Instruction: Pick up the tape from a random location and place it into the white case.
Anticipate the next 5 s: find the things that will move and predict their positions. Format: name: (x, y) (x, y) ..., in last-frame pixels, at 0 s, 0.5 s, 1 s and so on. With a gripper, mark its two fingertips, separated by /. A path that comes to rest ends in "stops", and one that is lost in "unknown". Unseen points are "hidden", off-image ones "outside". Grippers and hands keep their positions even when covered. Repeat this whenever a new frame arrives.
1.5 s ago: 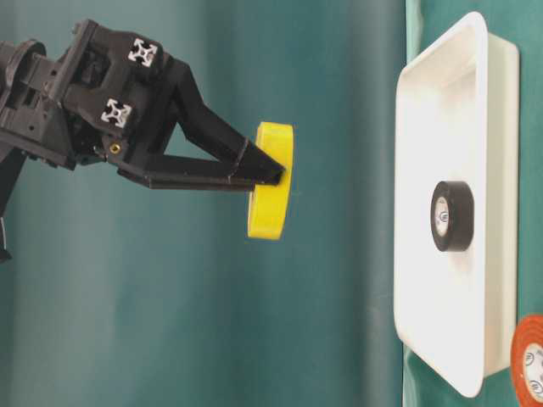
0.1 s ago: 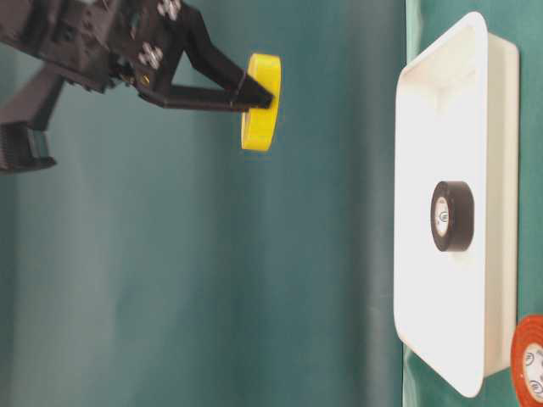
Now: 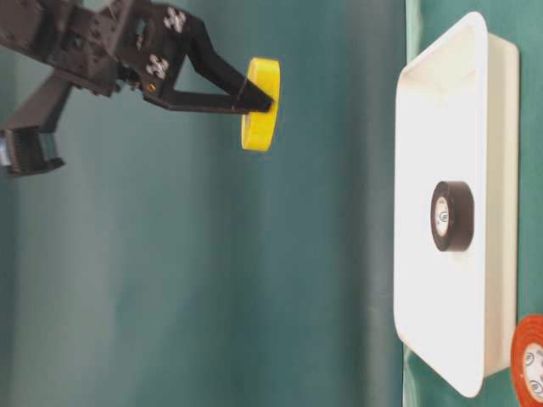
yellow tape roll: (260, 104) (260, 106) (259, 108) (259, 109) (279, 112) (358, 119) (434, 119) (447, 114) (456, 118) stops
right gripper: (272, 105)/(268, 107) (271, 108)/(267, 109) (270, 111)/(267, 112) (270, 113)/(266, 114) (290, 116)/(287, 117) (373, 124)/(369, 125) (453, 125)/(448, 125) (463, 120)/(456, 121) (466, 121)/(445, 121) (381, 112)/(365, 113) (320, 111)/(308, 112)

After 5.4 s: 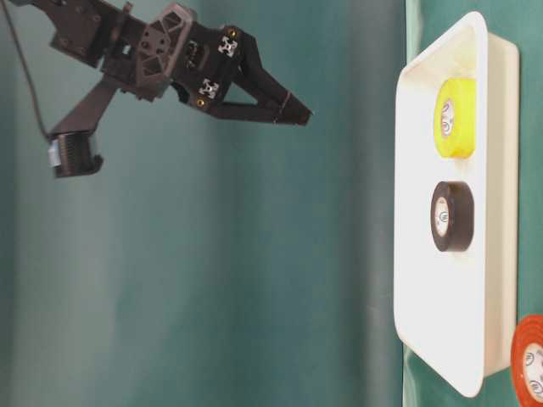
right gripper: (311, 117)/(299, 117) (336, 121)/(305, 135) (321, 111)/(292, 127) (238, 35)/(228, 64) outside outside outside outside outside outside outside

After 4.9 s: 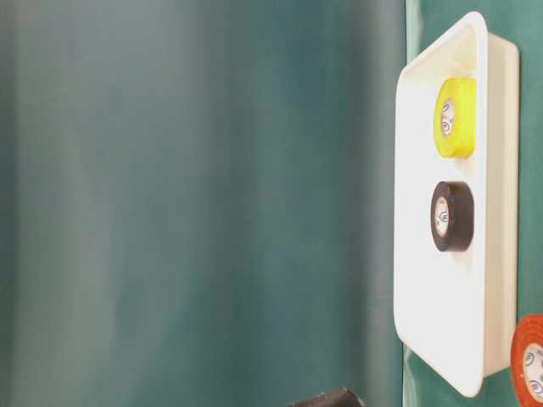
left gripper: (386, 405)/(356, 397) (420, 405)/(378, 400) outside outside outside outside outside outside outside outside outside

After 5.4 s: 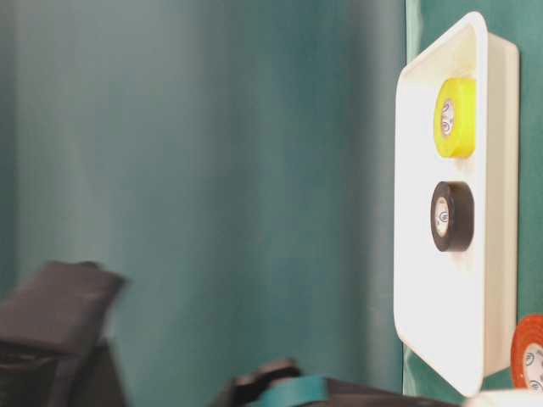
white tape roll: (506, 405) (351, 405) (197, 405) hidden hidden hidden hidden (230, 342) (257, 306) (278, 295) (283, 294)
left gripper: outside outside outside outside outside outside outside (241, 335)/(235, 328) (265, 306)/(261, 303) (285, 296)/(281, 294) (289, 295)/(285, 293)

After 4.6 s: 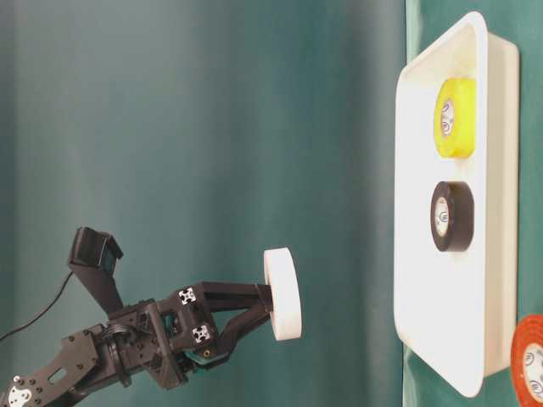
white tape roll: (283, 294) (283, 294) (283, 295) (323, 293) (373, 290) (410, 289) (438, 290) (458, 291) (465, 293) stops
left gripper: (289, 295)/(285, 293) (289, 295)/(285, 293) (290, 296)/(286, 294) (331, 293)/(326, 292) (382, 290)/(377, 289) (418, 289)/(413, 288) (444, 290)/(439, 289) (459, 291)/(453, 290) (455, 291)/(448, 289) (389, 300)/(379, 298) (348, 305)/(339, 303)

